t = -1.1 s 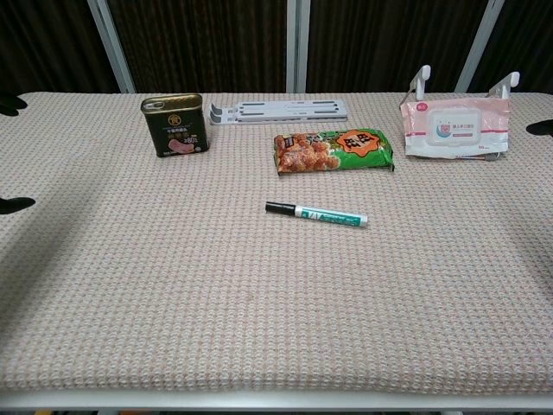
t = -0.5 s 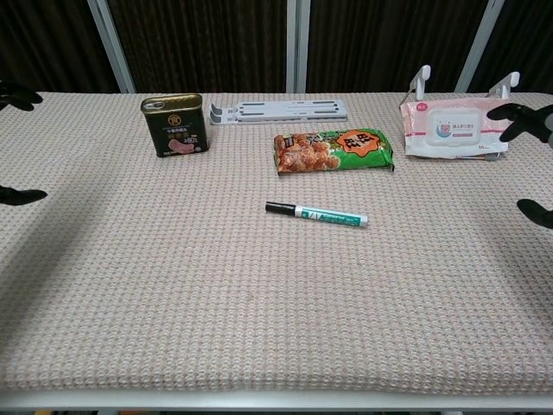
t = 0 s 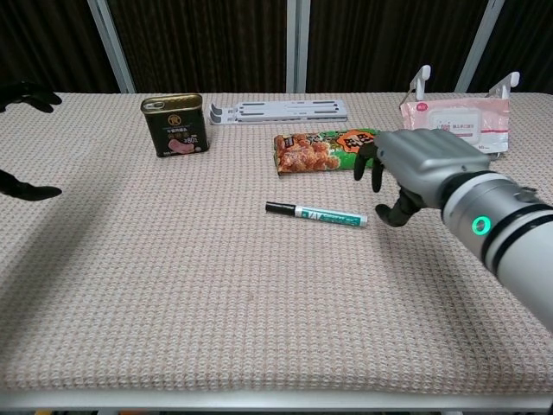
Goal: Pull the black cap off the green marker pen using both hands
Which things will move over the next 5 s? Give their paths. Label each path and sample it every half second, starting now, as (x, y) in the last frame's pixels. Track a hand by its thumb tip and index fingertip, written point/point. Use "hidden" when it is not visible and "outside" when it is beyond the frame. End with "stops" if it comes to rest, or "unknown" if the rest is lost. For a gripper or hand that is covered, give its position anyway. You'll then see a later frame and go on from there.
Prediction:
green marker pen: (323, 215) (323, 215) (323, 215) (323, 215) (325, 211) (316, 188) (291, 140) (258, 136) (250, 137) (247, 142) (246, 143)
black pen cap: (280, 208) (280, 208) (280, 208) (280, 208) (280, 207) (270, 187) (242, 144) (210, 137) (201, 137) (200, 144) (199, 144)
left robot hand: (61, 192)/(61, 102) (64, 200)/(67, 113) (70, 203)/(74, 120) (68, 207)/(73, 125) (70, 207)/(73, 126) (82, 186)/(84, 108) (112, 135)/(109, 64) (161, 129)/(155, 81) (192, 139)/(179, 107) (208, 157)/(195, 131) (204, 164)/(198, 137)
right robot hand: (378, 208)/(357, 178) (338, 214)/(324, 189) (347, 228)/(333, 201) (342, 232)/(331, 211) (343, 223)/(332, 206) (336, 198)/(323, 180) (315, 150)/(299, 132) (282, 146)/(268, 129) (270, 150)/(259, 131) (268, 154)/(257, 136) (266, 155)/(257, 137)

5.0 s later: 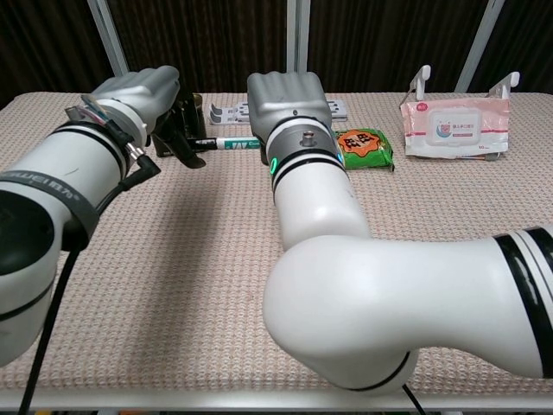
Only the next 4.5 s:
green marker pen: (246, 143) (246, 143) (247, 143) (251, 146) (259, 144) (297, 135) (374, 187) (373, 221) (371, 225) (371, 225)
black pen cap: (199, 144) (199, 144) (200, 145) (205, 147) (192, 145) (130, 137) (130, 181) (145, 224) stops
left robot hand: (204, 164)/(198, 137) (204, 161)/(203, 141) (201, 160)/(201, 141) (206, 157)/(205, 143) (193, 155)/(191, 140) (129, 145)/(123, 129) (129, 189)/(122, 174) (116, 209)/(117, 155) (91, 185)/(85, 116) outside
right robot hand: (266, 155)/(257, 137) (266, 155)/(257, 137) (267, 155)/(257, 137) (270, 157)/(260, 140) (278, 156)/(267, 138) (321, 147)/(308, 129) (398, 197)/(385, 181) (408, 220)/(394, 162) (420, 213)/(404, 112) outside

